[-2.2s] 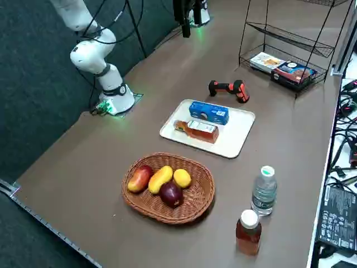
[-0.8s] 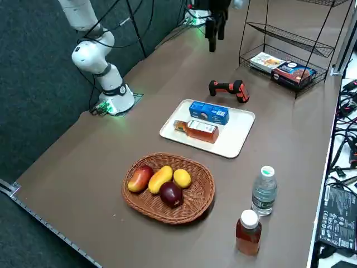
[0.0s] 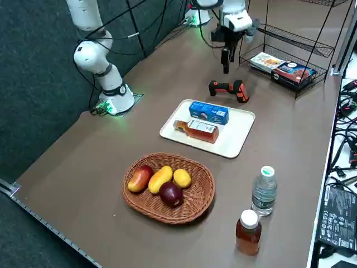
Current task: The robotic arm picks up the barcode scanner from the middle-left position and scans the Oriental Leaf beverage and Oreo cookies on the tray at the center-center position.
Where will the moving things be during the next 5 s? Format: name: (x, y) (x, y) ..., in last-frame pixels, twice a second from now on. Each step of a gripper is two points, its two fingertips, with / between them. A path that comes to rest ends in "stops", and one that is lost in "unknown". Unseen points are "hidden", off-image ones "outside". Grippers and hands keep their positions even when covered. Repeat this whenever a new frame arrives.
black and orange barcode scanner: (230, 90) (230, 90) (230, 90) (230, 90) (230, 90) (230, 89) (231, 86) (232, 84) (225, 85) (214, 89) (211, 93)
gripper: (226, 73)/(232, 62) (224, 84)/(230, 72) (223, 88)/(230, 77) (223, 90)/(230, 79) (223, 93)/(230, 83) (225, 95)/(230, 86) (226, 94)/(229, 89) (229, 90)/(232, 85) (219, 86)/(223, 80) (209, 94)/(213, 88) (203, 99)/(208, 93)

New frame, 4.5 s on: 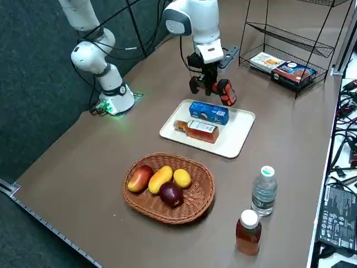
black and orange barcode scanner: (214, 89) (211, 93) (208, 95) (208, 95) (204, 99) (195, 107) (191, 111) (191, 113) (192, 113) (194, 114) (200, 107)
gripper: (209, 94)/(213, 88) (203, 99)/(208, 93) (203, 100)/(207, 94) (203, 100)/(208, 94) (199, 104)/(203, 97) (188, 114)/(193, 106) (186, 116)/(191, 109) (185, 118)/(190, 111) (187, 121)/(192, 113) (188, 120)/(193, 113) (193, 114)/(197, 107)

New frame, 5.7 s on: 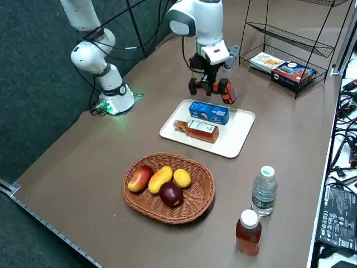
black and orange barcode scanner: (213, 89) (216, 87) (219, 85) (221, 84) (222, 86) (223, 88) (224, 90) stops
gripper: (209, 94)/(212, 87) (213, 87)/(216, 81) (215, 89)/(218, 84) (217, 88)/(220, 83) (218, 90)/(222, 85) (219, 92)/(223, 87) (219, 94)/(223, 88) (220, 95)/(223, 90) (220, 95)/(224, 90) (219, 95)/(226, 87) (222, 84)/(230, 73)

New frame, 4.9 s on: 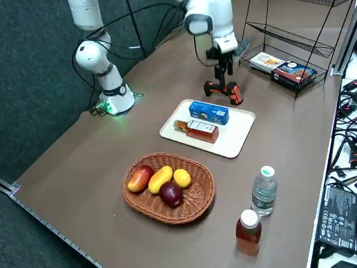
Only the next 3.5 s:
gripper: (222, 88)/(230, 77) (220, 60)/(226, 48) (222, 28)/(230, 16) (208, 14)/(218, 2) (192, 23)/(206, 11) (187, 26)/(200, 14) (186, 28)/(199, 15) (191, 32)/(203, 19)

